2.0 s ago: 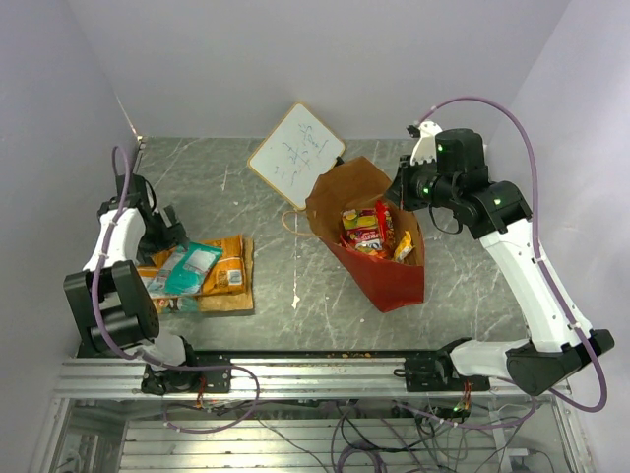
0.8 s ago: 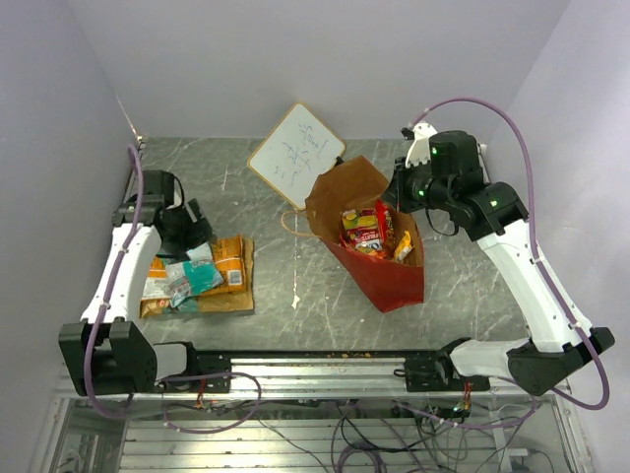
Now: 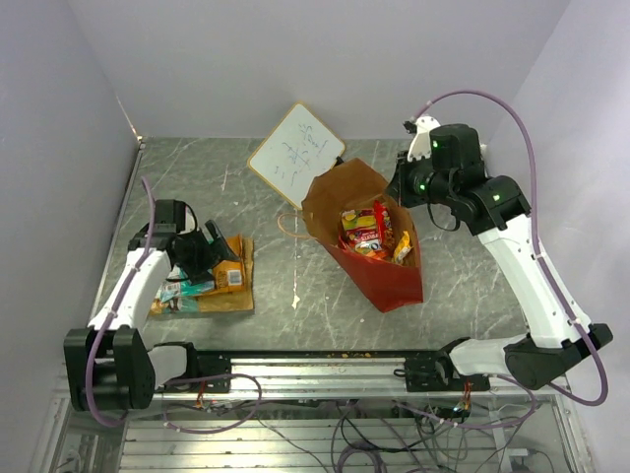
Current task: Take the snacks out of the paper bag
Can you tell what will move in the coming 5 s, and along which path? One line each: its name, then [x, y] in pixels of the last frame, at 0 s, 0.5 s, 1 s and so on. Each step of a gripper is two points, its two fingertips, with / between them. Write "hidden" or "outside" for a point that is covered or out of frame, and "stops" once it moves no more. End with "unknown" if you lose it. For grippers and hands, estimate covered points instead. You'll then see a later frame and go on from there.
red paper bag: [365, 236] [365, 241] [365, 244] [366, 243] [369, 236] [385, 213] [384, 216] [372, 240] [372, 245] [373, 252] [374, 258]
orange multicoloured candy bag: [367, 243] [364, 249] [362, 254] [362, 254] [360, 250] [378, 234] [396, 232] [388, 245] [388, 249] [392, 253] [396, 257]
red Doritos bag: hidden hidden hidden hidden hidden hidden [396, 247] [384, 261] [384, 268] hidden hidden
small red snack packet: [382, 226] [378, 229] [376, 231] [377, 232] [377, 228] [379, 210] [370, 210] [358, 226] [360, 230] [358, 236] [356, 241]
Fox's candy bag: [359, 224] [357, 226] [356, 227] [357, 228] [358, 224] [362, 208] [355, 210] hidden hidden hidden hidden
yellow snack packet: [403, 247] [401, 249] [400, 251] [400, 252] [401, 252] hidden [405, 207] [391, 219] [390, 221] [387, 224] [385, 228]
robot's left gripper: [215, 278]/[238, 260] [221, 249]/[241, 230] [249, 240]/[263, 216] [267, 256]/[288, 237] [297, 226]/[297, 226] [341, 208]/[341, 208] [324, 285]/[324, 285] [298, 271]/[322, 267] [356, 279]/[376, 286] [367, 270]/[382, 279] [373, 264]/[393, 278]
robot's right gripper: [387, 190]/[387, 190] [397, 193]/[397, 193] [392, 192]/[393, 192] [388, 192]/[389, 192] [401, 179]/[402, 179] [449, 124]/[450, 124] [385, 201]/[386, 201] [377, 207]/[378, 207] [378, 204]/[379, 204] [381, 198]/[381, 198] [380, 194]/[381, 194]

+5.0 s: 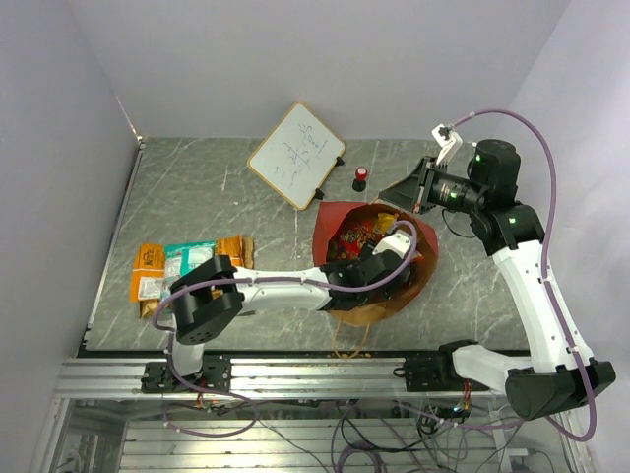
orange multicoloured candy bag: [396, 256] [396, 259] [396, 262] [390, 260] [386, 256] [386, 255] [384, 257] [382, 258] [369, 254] [336, 243] hidden
red Doritos bag: hidden hidden [379, 277] [372, 277] [366, 276] [366, 276] [366, 279] stops
small red snack packet: [356, 240] [355, 244] [353, 247] hidden hidden hidden hidden hidden hidden [364, 256] [362, 251]
robot's left gripper: [373, 265]/[392, 278] [368, 266]/[380, 275] [373, 273]/[373, 273] [369, 270]/[370, 271] [363, 264]/[370, 268] [367, 261]/[373, 265] [361, 263]/[372, 269] [363, 271]/[368, 274] [363, 262]/[363, 262] [319, 256]/[319, 256] [226, 220]/[226, 220]

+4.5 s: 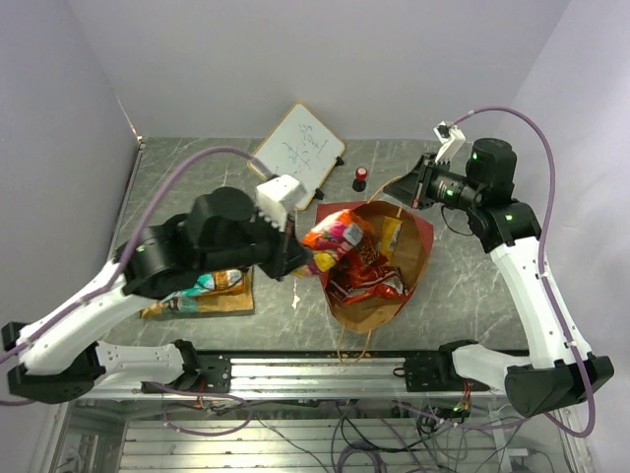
orange multicoloured candy bag: [329, 242] hidden hidden [156, 268] [152, 275] [152, 278] [155, 275] [158, 270] stops
robot's left gripper: [311, 255]/[311, 255] [223, 222]/[223, 222] [163, 237]/[163, 237] [157, 253]/[157, 253] [151, 263]/[151, 263] [156, 279]/[157, 278] [150, 287]/[182, 267] [193, 249]/[220, 231] [278, 252]/[302, 254] [376, 288]/[398, 315] [362, 285]/[375, 311]

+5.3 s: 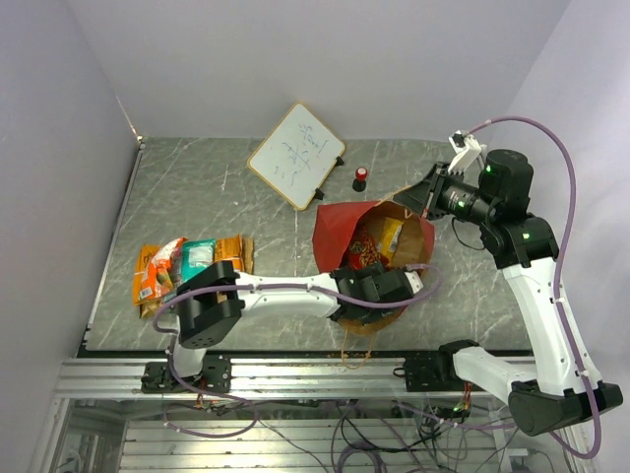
red paper bag: [373, 262] [376, 262] [381, 260] [385, 256] [394, 255] [416, 261] [421, 263] [416, 261] [413, 246] [410, 248] [416, 275]
red Doritos bag: hidden hidden [396, 270] [366, 241] [305, 213] [293, 226] [293, 227] [306, 255] [304, 282] [303, 279] [303, 275]
small red snack packet: [363, 252] [363, 253] hidden hidden [382, 258] [411, 259] [410, 266] [406, 273] [404, 260] [406, 257] [415, 283]
Fox's candy bag: hidden hidden hidden hidden [375, 264] [403, 257] [403, 254] [396, 259] [393, 246] [395, 244] [405, 275]
yellow snack packet: [390, 237] [391, 238] hidden [395, 237] [398, 246] [407, 269] hidden [429, 280] hidden [426, 252] [433, 265]
robot's left gripper: [356, 283]/[368, 307] [367, 293]/[367, 293] [375, 273]/[375, 273] [359, 234]/[359, 234] [274, 203]/[274, 203] [268, 215]/[268, 215] [289, 218]/[289, 218] [295, 262]/[305, 264] [299, 272]/[325, 278] [327, 264]/[351, 273] [375, 274]/[395, 295]
robot's right gripper: [396, 196]/[396, 196] [396, 196]/[397, 196] [399, 191]/[400, 191] [400, 190]/[400, 190] [430, 172]/[431, 172] [451, 176]/[453, 176] [433, 180]/[434, 180] [451, 171]/[452, 171] [442, 156]/[443, 155] [432, 203]/[433, 203] [428, 194]/[429, 194]

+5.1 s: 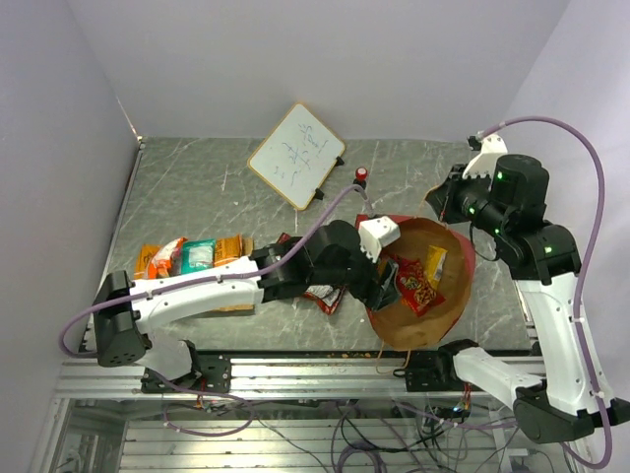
red paper bag: [416, 278] [413, 277] [413, 274] [413, 274] [413, 274] [413, 273] [413, 272] [413, 272] [413, 269] stops
small red snack packet: [415, 286] [405, 277] [402, 276] [402, 277] [403, 279] [406, 281] [409, 282] [405, 282] [404, 276] [352, 242] [302, 239]
Fox's candy bag: [406, 278] hidden [396, 271] [395, 271] [394, 271] [394, 271] [394, 271] hidden [396, 275] stops
robot's left gripper: [378, 274]/[398, 296] [422, 287]/[428, 320] [414, 292]/[410, 322] [402, 280]/[414, 304] [399, 306]/[413, 314] [396, 310]/[418, 319] [389, 309]/[404, 314] [407, 294]/[407, 294] [403, 285]/[403, 285] [336, 248]/[336, 248] [304, 248]/[304, 248]
robot's right gripper: [428, 195]/[429, 194] [424, 190]/[425, 190] [427, 194]/[428, 194] [426, 194]/[427, 194] [417, 189]/[418, 189] [419, 191]/[420, 191] [421, 191]/[422, 191] [426, 190]/[427, 190] [433, 181]/[434, 181] stops

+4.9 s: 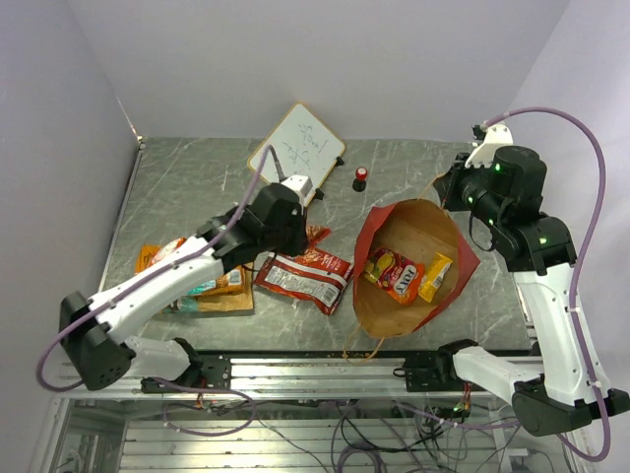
small red snack packet: [303, 237] [287, 249] [279, 258] stops
Fox's candy bag: [395, 275] [394, 275] [393, 275] [392, 275] [392, 275] [392, 275] [392, 274] [393, 273] [396, 270] [396, 263] [395, 261]
yellow snack packet: [434, 277] [434, 277] [434, 277] [434, 277] [434, 277] [434, 277] [434, 277] [434, 276] [435, 274] [436, 264] [436, 262]
robot's left gripper: [307, 242]/[307, 242] [296, 251]/[296, 251] [296, 259]/[296, 259] [297, 264]/[308, 245] [290, 246]/[309, 219] [345, 242]/[371, 245] [387, 293]/[400, 327] [393, 281]/[392, 311] [390, 276]/[388, 303] [396, 279]/[397, 283] [402, 268]/[402, 268]
robot's right gripper: [436, 181]/[437, 181] [432, 185]/[433, 185] [432, 190]/[433, 190] [431, 196]/[432, 196] [427, 199]/[428, 199] [421, 195]/[422, 195] [426, 197]/[426, 197] [426, 196]/[427, 196] stops

